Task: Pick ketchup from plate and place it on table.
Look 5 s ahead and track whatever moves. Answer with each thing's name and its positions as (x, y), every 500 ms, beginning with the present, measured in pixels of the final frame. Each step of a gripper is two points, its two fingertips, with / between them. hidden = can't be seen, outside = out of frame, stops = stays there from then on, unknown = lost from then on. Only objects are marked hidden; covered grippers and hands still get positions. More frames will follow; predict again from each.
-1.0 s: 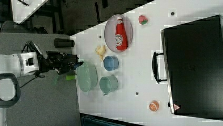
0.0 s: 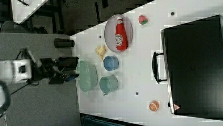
red ketchup bottle: (121, 36) (121, 36) (121, 36) (121, 36) (119, 36) (118, 34) (117, 33) (105, 28) (100, 39) (96, 50) (109, 57)
black two-finger gripper: (79, 75)/(69, 68) (93, 64)/(84, 59) (107, 53)/(99, 50) (120, 43)/(113, 42) (127, 44)/(117, 44) (127, 42)/(117, 42) (126, 41)/(116, 41) (114, 37)/(105, 38) (109, 50)/(99, 50) (104, 63)/(94, 63) (112, 67)/(102, 67)

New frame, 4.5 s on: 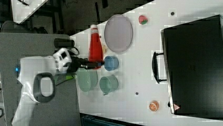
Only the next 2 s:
red ketchup bottle: (95, 50) (109, 56) (122, 63) (134, 69) (134, 69)
black two-finger gripper: (104, 63)/(94, 63) (112, 66)/(102, 67) (119, 70)/(110, 70) (123, 72)/(113, 72) (96, 66)/(85, 58)

